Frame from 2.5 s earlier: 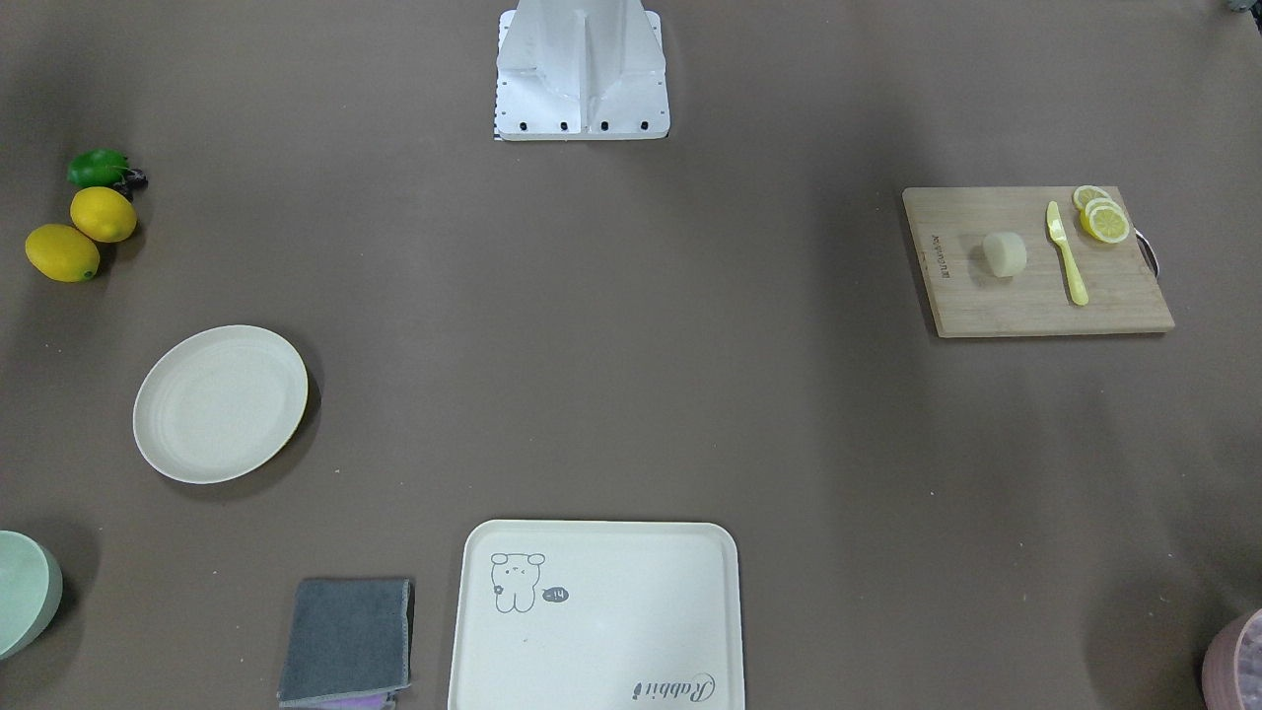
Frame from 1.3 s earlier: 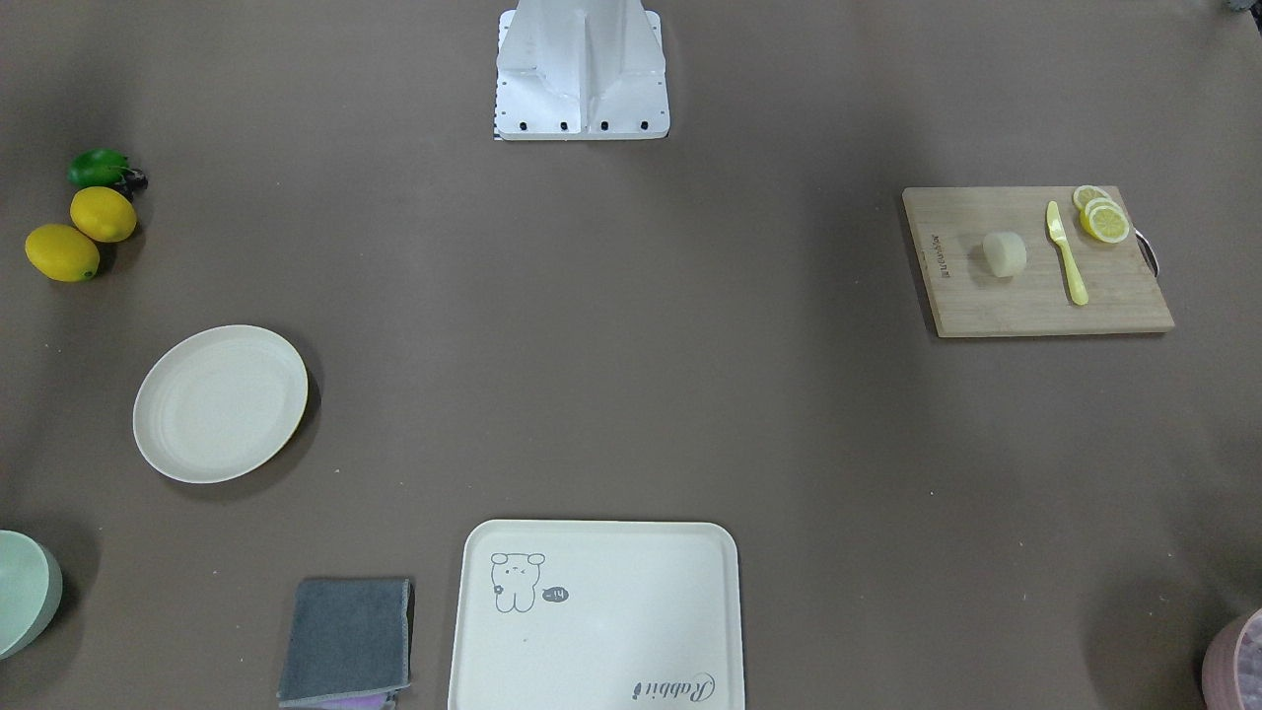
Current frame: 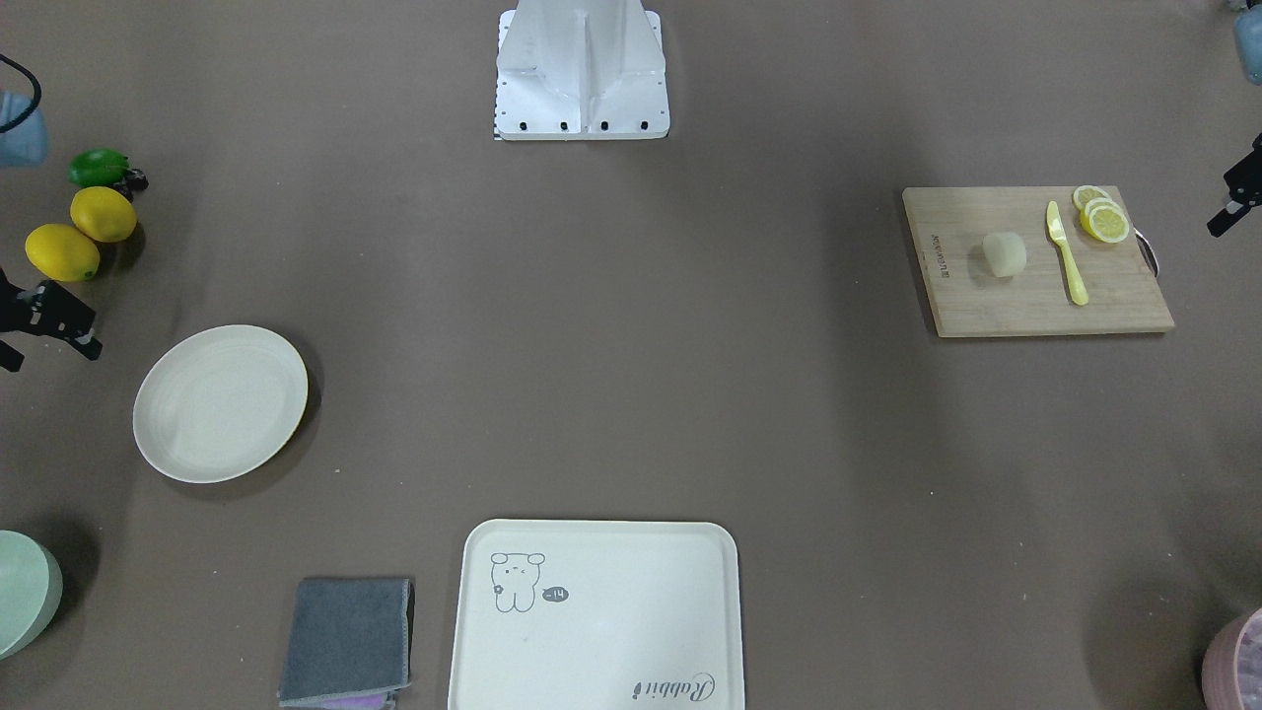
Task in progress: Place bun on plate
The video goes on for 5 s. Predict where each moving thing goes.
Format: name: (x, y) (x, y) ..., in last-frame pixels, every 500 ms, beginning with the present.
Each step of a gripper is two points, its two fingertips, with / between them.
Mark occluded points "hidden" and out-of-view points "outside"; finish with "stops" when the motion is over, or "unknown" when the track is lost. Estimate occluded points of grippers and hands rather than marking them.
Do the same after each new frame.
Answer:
round cream plate: (221, 404) (238, 398) (256, 391) (273, 385) (377, 355) (487, 324) (597, 292) (611, 288) stops
left gripper: (95, 357)/(16, 369) (131, 361)/(76, 371) (168, 365)/(135, 374) (205, 369)/(195, 377) (317, 334)/(301, 338) (435, 297)/(411, 296) (552, 259)/(520, 254) (548, 262)/(491, 255) (536, 266)/(465, 258) outside outside
right gripper: (1213, 233)/(1260, 256) (1213, 233)/(1260, 256) (1213, 233)/(1260, 256) (1213, 233)/(1260, 256) (1213, 233)/(1260, 256) (1213, 233)/(1260, 256) (1213, 233)/(1260, 256) (1194, 233)/(1258, 258) (1153, 237)/(1221, 260) (1090, 246)/(1148, 262) (1027, 255)/(1075, 265)

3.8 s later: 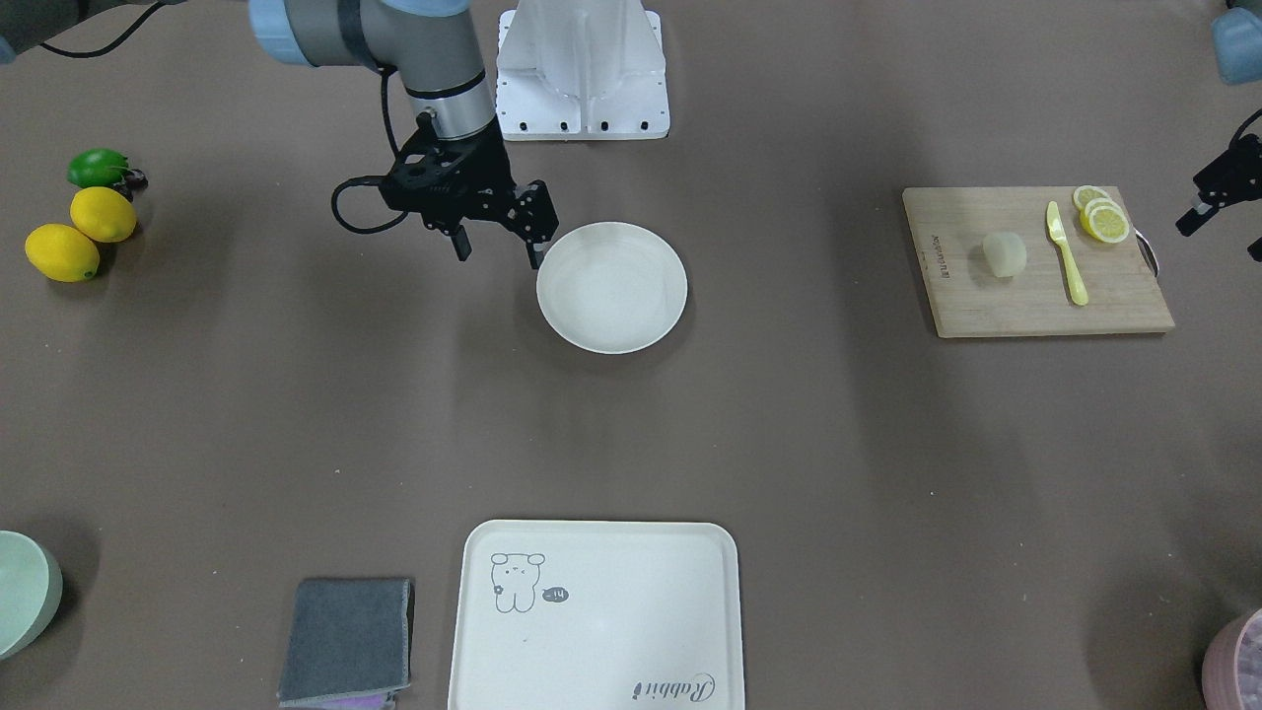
pale steamed bun: (1004, 252) (1006, 253) (1008, 254) (1009, 254) (919, 266) (822, 278) (725, 290) (629, 294) (632, 299) stops
right gripper: (1183, 233)/(1256, 258) (1120, 242)/(1183, 261) (1057, 251)/(1109, 264) (994, 260)/(1036, 266) (904, 271)/(938, 275) (812, 281)/(838, 285) (720, 292)/(739, 295) (611, 297)/(645, 294) (597, 284)/(642, 290) (583, 271)/(639, 287) (658, 243)/(728, 255)

